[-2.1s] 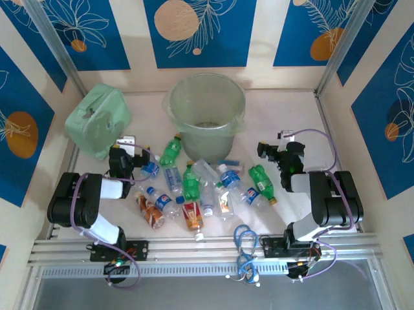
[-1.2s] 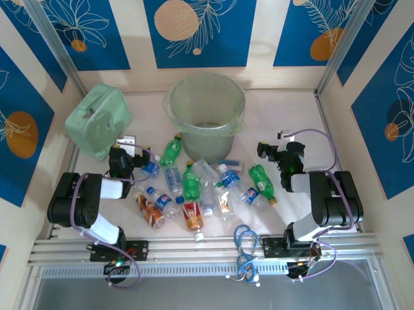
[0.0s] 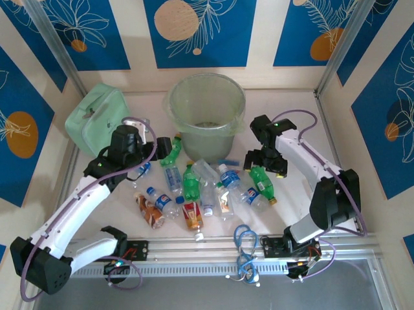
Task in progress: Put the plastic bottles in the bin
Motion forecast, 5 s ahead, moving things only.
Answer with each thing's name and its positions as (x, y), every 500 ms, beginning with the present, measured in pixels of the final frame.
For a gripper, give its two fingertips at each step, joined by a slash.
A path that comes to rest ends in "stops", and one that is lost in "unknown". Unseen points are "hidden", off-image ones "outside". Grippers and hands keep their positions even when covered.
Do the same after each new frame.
green soda bottle with yellow cap: (262, 183) (262, 183) (263, 184) (268, 181) (271, 159) (248, 107) (237, 100) (226, 94) (214, 88) (203, 89) (202, 98)
clear square bottle with white cap: (207, 174) (207, 174) (208, 174) (213, 174) stops
blue-label bottle with white cap: (232, 183) (232, 183) (234, 183) (237, 191) stops
robot's left gripper: (148, 143)/(168, 141) (147, 143)/(168, 140) (145, 143)/(167, 140) (146, 143)/(167, 140) (152, 140)/(173, 137) (194, 125)/(203, 127) (214, 122)/(216, 125) (217, 123)/(218, 125) (195, 105)/(202, 107) (191, 110)/(197, 111) (188, 112)/(195, 113)
robot's right gripper: (252, 171)/(277, 175) (250, 175)/(274, 178) (253, 177)/(274, 180) (263, 177)/(278, 182) (267, 151)/(281, 157) (248, 96)/(255, 106) (229, 90)/(233, 99) (226, 90)/(230, 101) (261, 89)/(271, 110) (264, 117)/(276, 138) (242, 149)/(258, 164)

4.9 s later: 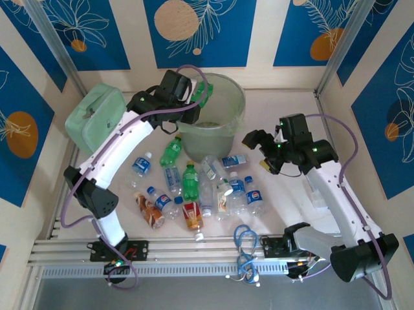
green soda bottle with yellow cap: (201, 94) (206, 108) hidden hidden hidden hidden hidden hidden hidden hidden hidden
clear square bottle with white cap: (216, 175) (216, 175) (216, 175) (216, 175) (216, 175) (217, 175) (205, 162) (194, 148) (193, 143) (192, 138) (193, 132)
robot's left gripper: (188, 111)/(195, 112) (182, 111)/(199, 115) (163, 103)/(182, 104) (150, 119)/(165, 115) (151, 120)/(165, 115) (150, 121)/(163, 115) (147, 122)/(164, 115) (164, 115)/(181, 111) (179, 122)/(193, 117) (183, 121)/(193, 117) (183, 119)/(191, 113)
robot's right gripper: (245, 144)/(261, 161) (232, 160)/(249, 171) (219, 177)/(236, 179) (217, 183)/(234, 181) (218, 187)/(233, 184) (220, 187)/(230, 185) (212, 188)/(220, 184) (202, 160)/(210, 156) (202, 152)/(211, 148) (197, 153)/(205, 147) (194, 153)/(212, 142)

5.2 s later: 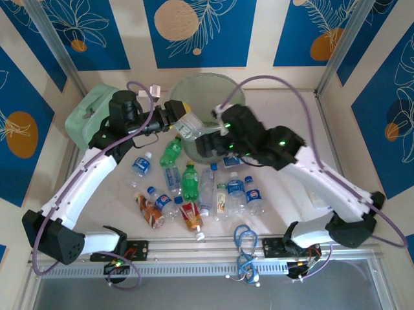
clear square bottle with white cap: (193, 130) (188, 111) (188, 107) (187, 108) (193, 103) (208, 95) (215, 104) hidden hidden hidden hidden
robot's left gripper: (182, 115)/(188, 108) (176, 94)/(176, 87) (175, 91)/(174, 85) (176, 94)/(175, 87) (175, 99)/(175, 88) (130, 111)/(145, 97) (129, 139)/(145, 125) (126, 157)/(148, 146) (128, 163)/(151, 159) (128, 166)/(151, 165) (133, 167)/(148, 166)
robot's right gripper: (201, 142)/(226, 133) (216, 123)/(226, 130) (209, 118)/(213, 125) (204, 116)/(206, 121) (205, 117)/(208, 120) (222, 104)/(227, 109) (221, 105)/(234, 114) (215, 103)/(230, 113) (214, 120)/(230, 128) (216, 124)/(232, 131) (217, 123)/(232, 131)

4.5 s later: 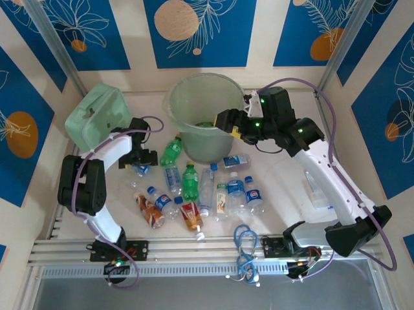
blue-label bottle with white cap: (140, 169) (139, 170) (145, 152) (153, 129) (160, 108) (164, 93) (168, 88) (169, 88) (180, 87) (195, 87) (203, 89)
robot's left gripper: (128, 166)/(151, 165) (133, 167)/(148, 166) (131, 163)/(146, 161) (139, 128)/(150, 120) (157, 105)/(157, 93) (165, 88)/(159, 77) (172, 85)/(165, 73) (173, 84)/(165, 73) (176, 89)/(165, 71) (157, 99)/(159, 83) (137, 146)/(150, 133)
robot's right gripper: (216, 124)/(232, 131) (217, 123)/(232, 131) (213, 125)/(229, 131) (190, 138)/(206, 138) (177, 123)/(195, 124) (167, 117)/(188, 116) (170, 110)/(186, 111) (169, 106)/(183, 107) (170, 106)/(181, 107) (191, 101)/(203, 104) (201, 103)/(213, 106)

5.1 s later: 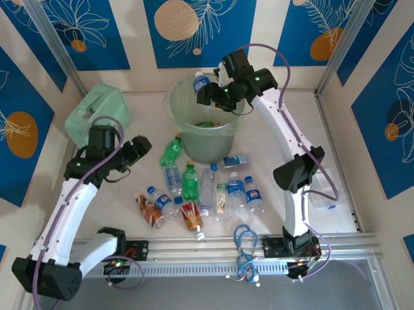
blue-label bottle with white cap: (203, 90) (197, 109) hidden hidden hidden hidden hidden hidden hidden hidden (213, 127)
brown coffee bottle: (150, 211) (150, 211) (150, 211) (149, 212) (149, 212) (150, 203) (157, 177) (165, 152) (171, 131) (173, 125) (197, 88)
robot's left gripper: (134, 157)/(148, 145) (127, 197)/(141, 186) (132, 204)/(143, 194) (135, 202)/(145, 192) (136, 202)/(144, 194) (135, 190)/(141, 184) (137, 145)/(143, 139) (162, 108)/(166, 104) (171, 107)/(174, 104) (161, 106)/(172, 98) (134, 114)/(150, 102)
robot's right gripper: (200, 102)/(214, 106) (198, 94)/(216, 98) (187, 116)/(206, 116) (189, 129)/(208, 129) (188, 128)/(206, 128) (188, 128)/(206, 129) (177, 133)/(195, 132) (161, 145)/(181, 139) (164, 141)/(178, 137) (168, 134)/(180, 132) (188, 97)/(201, 100)

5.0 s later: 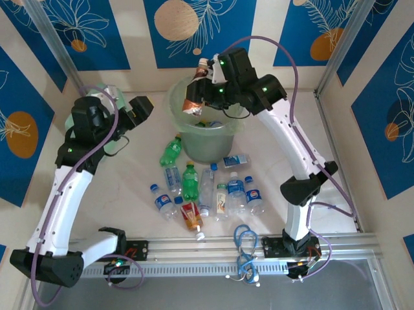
brown coffee bottle: (197, 88) (200, 105) (202, 122) (202, 125) (202, 127) (202, 127) (202, 127) (202, 127) (202, 127) hidden hidden
Pepsi bottle with blue cap: (164, 202) (164, 202) (164, 202) (164, 202) (164, 202) (164, 202) (164, 202) (164, 202) (165, 197) (165, 169) (166, 146)
robot's left gripper: (134, 114)/(150, 102) (139, 132)/(154, 120) (138, 137)/(154, 125) (138, 150)/(152, 139) (140, 180)/(152, 169) (144, 191)/(155, 182) (148, 192)/(157, 184) (150, 194)/(159, 187) (151, 192)/(157, 187) (142, 160)/(147, 156) (150, 126)/(152, 120)
robot's right gripper: (189, 96)/(201, 99) (193, 94)/(204, 101) (190, 91)/(205, 101) (192, 87)/(207, 96) (204, 122)/(222, 125) (208, 142)/(225, 144) (201, 143)/(218, 144) (201, 143)/(218, 144) (201, 143)/(218, 145) (195, 139)/(212, 140) (178, 138)/(196, 139)

